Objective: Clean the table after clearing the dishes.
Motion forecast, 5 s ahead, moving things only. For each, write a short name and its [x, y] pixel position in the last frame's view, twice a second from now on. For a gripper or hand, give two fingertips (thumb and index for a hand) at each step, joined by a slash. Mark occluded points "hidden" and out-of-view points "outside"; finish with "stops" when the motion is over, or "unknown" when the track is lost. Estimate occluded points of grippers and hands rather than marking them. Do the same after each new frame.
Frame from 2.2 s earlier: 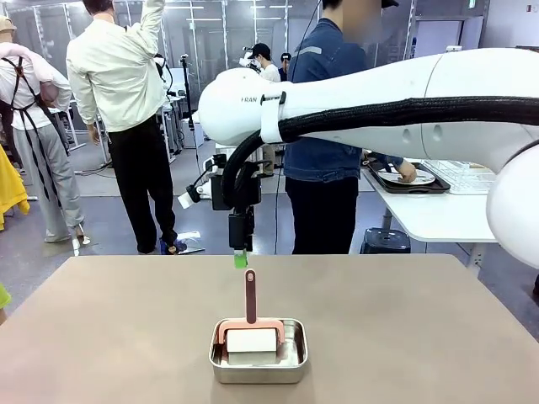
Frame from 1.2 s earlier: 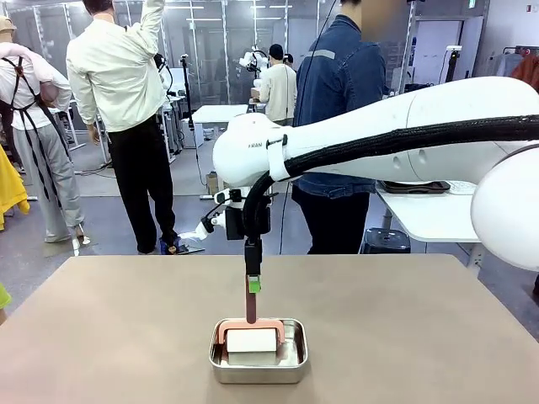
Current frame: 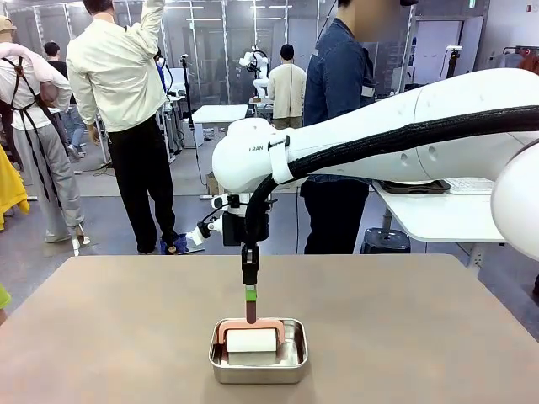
pink lint roller: [251, 324] [252, 319] [280, 288] [301, 271] [308, 265] [323, 255] [335, 261] [333, 284] [337, 293] [351, 298] [396, 296]
hand on the left: outside outside [416, 125]/[415, 131] outside [444, 145]/[442, 151] outside outside outside [405, 130]/[406, 136] [399, 125]/[398, 133] [399, 121]/[399, 129]
robot's right gripper: [251, 295]/[251, 298] [252, 294]/[252, 298] [282, 255]/[280, 258] [319, 242]/[313, 243] [320, 242]/[314, 243] [346, 228]/[339, 226] [355, 253]/[348, 249] [354, 269]/[347, 264] [351, 281]/[344, 277] [371, 286]/[364, 282] [410, 281]/[402, 278]

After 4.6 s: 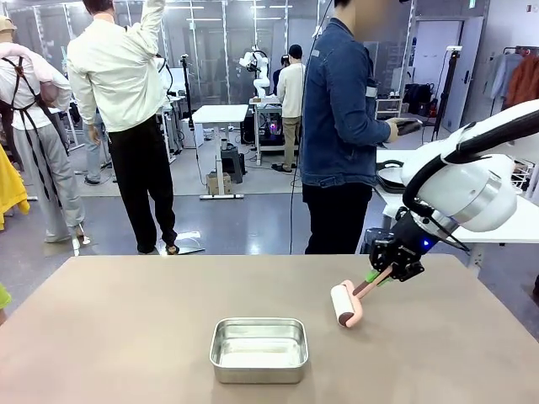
pink lint roller: [355, 297] [406, 296] [454, 295] [463, 256] [463, 248] [463, 250] [450, 247] [414, 245] [329, 271] [296, 291] [292, 295]
white plate: [406, 176] [406, 176] [406, 176] [406, 176] [406, 176] [406, 176] [406, 176] [406, 176] [409, 159] [411, 156] [409, 153]
hand on the left: [403, 120]/[400, 129] [398, 122]/[399, 129] [393, 132]/[390, 141] [431, 127]/[428, 137] [445, 135]/[441, 144] [446, 147]/[441, 157] [430, 163]/[426, 172] [417, 175]/[414, 185] [417, 159]/[416, 167] [416, 155]/[414, 162] [408, 149]/[406, 157]
hand on the right: [408, 120]/[415, 126] [404, 115]/[410, 123] [396, 117]/[404, 124] outside outside outside outside outside outside outside [418, 142]/[429, 145]
robot's right gripper: [375, 286]/[368, 282] [424, 280]/[416, 278] [477, 277]/[467, 276] [481, 235]/[471, 233] [484, 230]/[474, 229] [484, 231]/[474, 230] [484, 231]/[474, 230] [432, 222]/[424, 223] [333, 237]/[330, 241] [291, 263]/[292, 268] [296, 261]/[296, 267]

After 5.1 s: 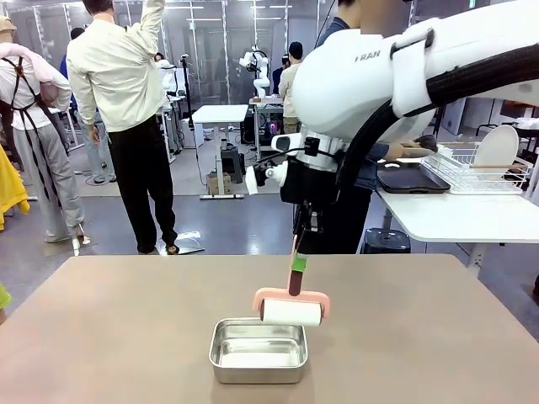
pink lint roller: [293, 295] [275, 305] [260, 308] [254, 324] stops
white plate: [408, 153] [413, 156] [406, 149] hidden hidden hidden hidden [482, 152] stops
hand on the left: [406, 148]/[404, 156] [414, 150]/[411, 158] [410, 142]/[409, 151] outside outside outside outside outside outside [363, 200]/[347, 207] [329, 205]/[315, 212]
robot's right gripper: [295, 263]/[296, 269] [275, 275]/[274, 280] [259, 279]/[257, 283] [255, 295]/[252, 300] [258, 284]/[252, 300] [258, 278]/[252, 295] [259, 277]/[253, 294] [259, 277]/[253, 294] [259, 277]/[253, 294] [262, 254]/[252, 266] [298, 236]/[284, 227]

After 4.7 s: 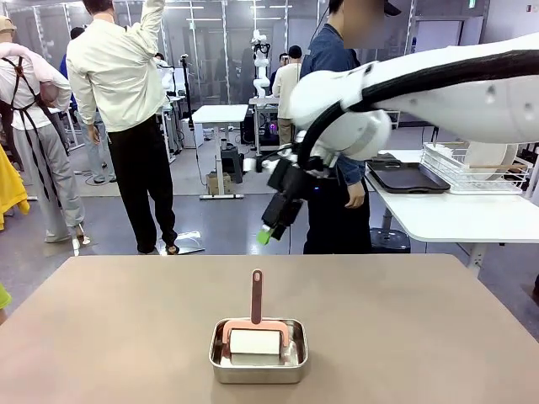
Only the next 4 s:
hand on the left: [363, 200]/[347, 207] [306, 208]/[293, 215] [249, 217]/[240, 222] [192, 225]/[186, 230] [221, 234]/[216, 241] [241, 241]/[238, 251] [231, 245]/[227, 254] [221, 249]/[216, 257] [212, 252]/[207, 260]
hand on the right: outside outside outside [313, 216]/[315, 226] [328, 235]/[331, 243] [337, 250]/[342, 258] [326, 251]/[331, 259] [315, 251]/[320, 259] [306, 252]/[311, 260]
robot's right gripper: [273, 241]/[259, 245] [325, 238]/[315, 223] [412, 259]/[413, 241] [524, 278]/outside outside stops

